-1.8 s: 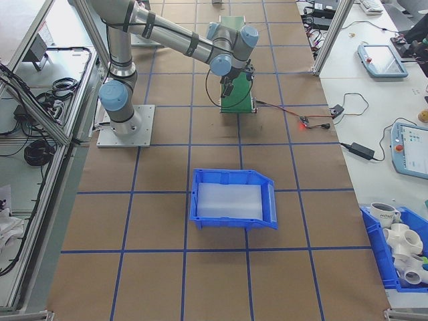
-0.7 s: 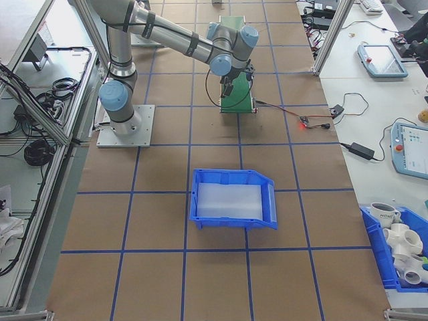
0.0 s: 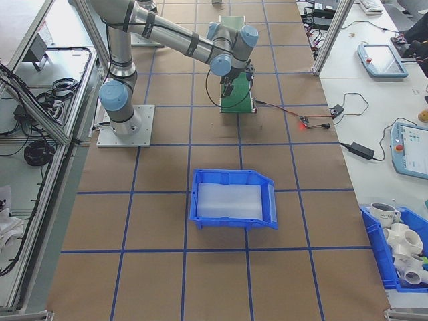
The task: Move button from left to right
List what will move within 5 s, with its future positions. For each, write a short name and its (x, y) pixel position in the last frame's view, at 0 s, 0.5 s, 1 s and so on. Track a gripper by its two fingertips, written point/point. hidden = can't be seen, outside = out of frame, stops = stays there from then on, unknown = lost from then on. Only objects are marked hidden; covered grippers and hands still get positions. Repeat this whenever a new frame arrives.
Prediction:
black two-finger gripper: (225, 96)/(227, 92) (233, 79)/(234, 75) (241, 61)/(241, 57) (240, 57)/(240, 53) (237, 57)/(237, 53) (234, 56)/(234, 52) (233, 57)/(233, 53) stops

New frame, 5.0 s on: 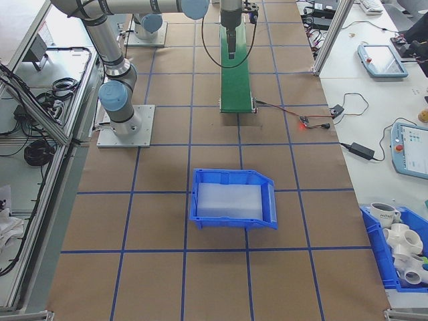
black two-finger gripper: (231, 59)/(231, 55) (231, 59)/(231, 55) (231, 60)/(231, 56) (231, 60)/(231, 56) (232, 61)/(232, 57) (232, 63)/(232, 59) (235, 77)/(235, 73) (237, 83)/(237, 79) stops

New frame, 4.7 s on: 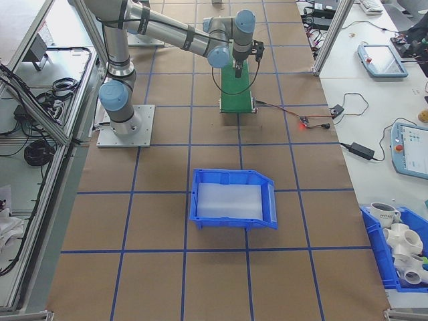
green-capped push button: (235, 64) (236, 71) (237, 78) (238, 85) (241, 94) (238, 137) (235, 179) (233, 195) (232, 199) stops
black two-finger gripper: (238, 78)/(238, 74) (239, 83)/(239, 79) (239, 88)/(239, 84) (240, 93)/(241, 89) (244, 100)/(246, 96) (237, 140)/(243, 139) (231, 179)/(241, 181) (227, 190)/(239, 193) (224, 187)/(238, 191) (223, 171)/(236, 174) (227, 116)/(235, 113)

